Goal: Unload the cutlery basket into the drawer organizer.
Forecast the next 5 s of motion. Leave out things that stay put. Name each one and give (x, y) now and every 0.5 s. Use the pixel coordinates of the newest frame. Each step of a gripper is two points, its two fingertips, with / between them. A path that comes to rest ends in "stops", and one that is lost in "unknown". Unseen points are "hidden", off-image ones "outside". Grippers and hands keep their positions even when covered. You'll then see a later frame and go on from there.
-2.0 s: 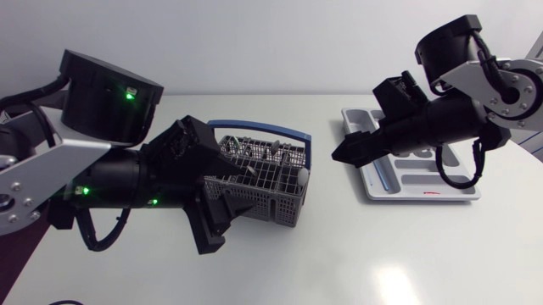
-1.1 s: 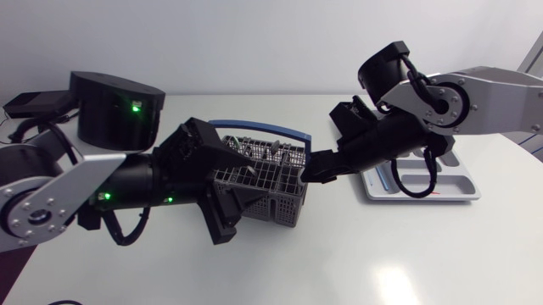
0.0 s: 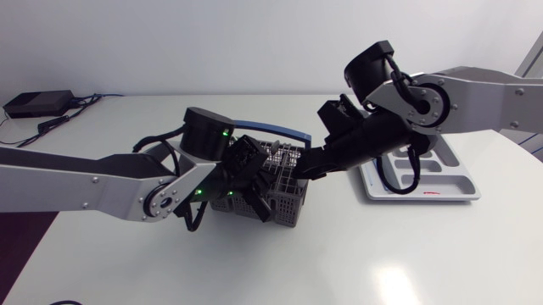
white plastic utensil: (299, 186) (299, 186) (299, 182) (303, 173) (317, 150) (400, 147) (443, 168) (434, 181) (424, 188) stops
robot's left gripper: (266, 174)/(284, 196) (275, 182)/(277, 184) (275, 182)/(277, 183) (275, 182)/(277, 183) (275, 182)/(276, 183) (262, 154)/(265, 158) (233, 153)/(237, 157) (224, 160)/(228, 163) (223, 166)/(226, 169) (221, 168)/(224, 172) (211, 169)/(214, 173)
robot's right gripper: (291, 178)/(308, 174) (293, 181)/(304, 178) (299, 180)/(300, 180) (303, 162)/(303, 162) (318, 130)/(318, 130) (412, 130)/(412, 130) (447, 159)/(447, 159) (434, 173)/(434, 173) (416, 179)/(429, 174) (416, 168)/(443, 156) (367, 160)/(398, 139)

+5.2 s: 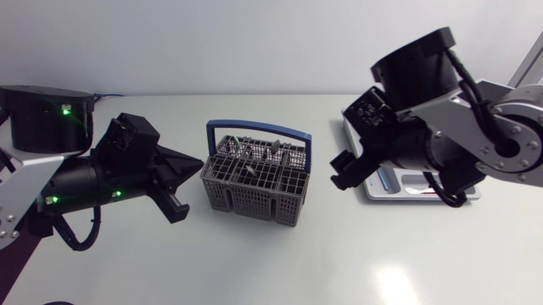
robot's left gripper: (203, 170)/(206, 174) (191, 165)/(195, 169) (195, 168)/(198, 171) (182, 165)/(185, 168) (181, 165)/(184, 167) (188, 166)/(191, 169) (233, 170)/(237, 183) (250, 172)/(248, 191) (251, 161)/(243, 180) (255, 164)/(244, 180) (260, 164)/(249, 179)
robot's right gripper: (340, 161)/(370, 137) (274, 181)/(299, 150) (245, 186)/(269, 156) (235, 187)/(257, 162) (245, 183)/(260, 165) (245, 176)/(264, 155) (269, 157)/(300, 129) (300, 189)/(329, 159) (294, 214)/(318, 183) (289, 223)/(310, 192) (292, 226)/(313, 195)

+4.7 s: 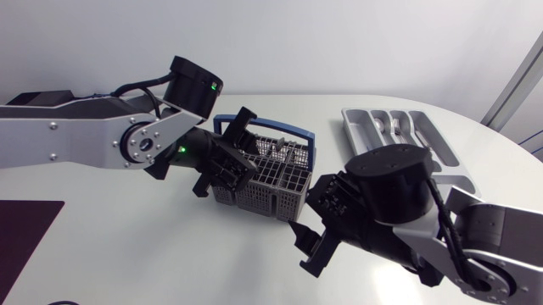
small metal spoon: (257, 173) hidden hidden hidden (266, 166) (287, 181) (314, 200) (308, 199) stops
robot's left gripper: (258, 160)/(247, 175) (262, 164)/(251, 179) (263, 159)/(252, 174) (256, 136)/(245, 155) (249, 136)/(241, 160) (277, 149)/(277, 151) (286, 188)/(288, 189) (279, 191)/(281, 192) stops
robot's right gripper: (289, 224)/(310, 193) (293, 228)/(314, 197) (293, 227)/(314, 196) (292, 231)/(312, 199) (301, 227)/(322, 192) (317, 215)/(343, 177) (310, 206)/(337, 168) (299, 208)/(316, 182) (295, 204)/(304, 188) (296, 197)/(300, 189) (295, 196)/(296, 193)

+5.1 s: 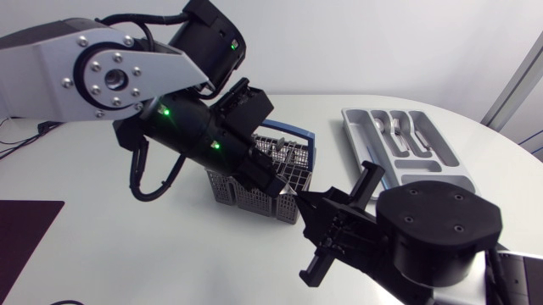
small metal spoon: (304, 200) (309, 209) (366, 219) (404, 200) (434, 175) (434, 185) (428, 186) stops
robot's left gripper: (276, 192)/(277, 193) (264, 174)/(288, 191) (236, 136)/(270, 151) (229, 129)/(264, 145) (218, 125)/(253, 140) (204, 125)/(239, 139) (197, 132)/(231, 147) (184, 144)/(217, 162) (179, 182)/(206, 207) (192, 191)/(212, 210) (206, 192)/(211, 196)
robot's right gripper: (295, 195)/(296, 194) (302, 203)/(302, 203) (359, 225)/(359, 225) (395, 207)/(395, 207) (428, 178)/(428, 178) (430, 187)/(430, 187) (424, 186)/(424, 179) (426, 180)/(428, 158) (356, 167)/(364, 134) (319, 152)/(330, 137) (313, 146)/(315, 144)

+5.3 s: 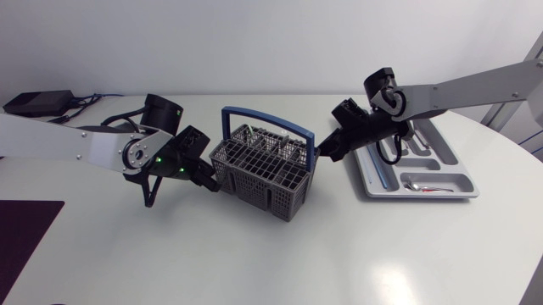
gray cutlery basket with blue handle: (265, 168) (260, 172) (248, 177) stops
dark metal spoon: (283, 147) (280, 163) (267, 172) stops
robot's left gripper: (213, 177)/(216, 178) (220, 152)/(222, 153) (228, 142)/(229, 143) (188, 145)/(192, 148) (233, 146)/(241, 172) (279, 149)/(284, 175) (279, 154)/(284, 178) (272, 161)/(278, 187) (272, 157)/(279, 183) (268, 157)/(274, 181) (264, 159)/(269, 180)
robot's right gripper: (312, 155)/(313, 155) (299, 185)/(299, 185) (280, 207)/(280, 207) (309, 183)/(310, 178) (332, 196)/(336, 184) (351, 202)/(356, 185) (349, 207)/(356, 185) (347, 212)/(356, 184) stops

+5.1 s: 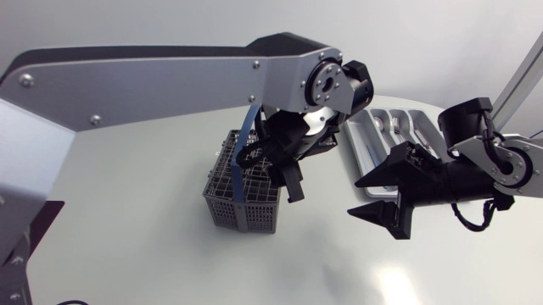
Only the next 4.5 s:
robot's left gripper: (265, 159)/(270, 180) (262, 161)/(267, 178) (262, 168)/(264, 177) (265, 169)/(265, 171) (266, 168)/(267, 170) (266, 160)/(267, 162) (263, 149)/(263, 151) (266, 139)/(266, 141) (265, 131)/(266, 133) (278, 132)/(279, 134)

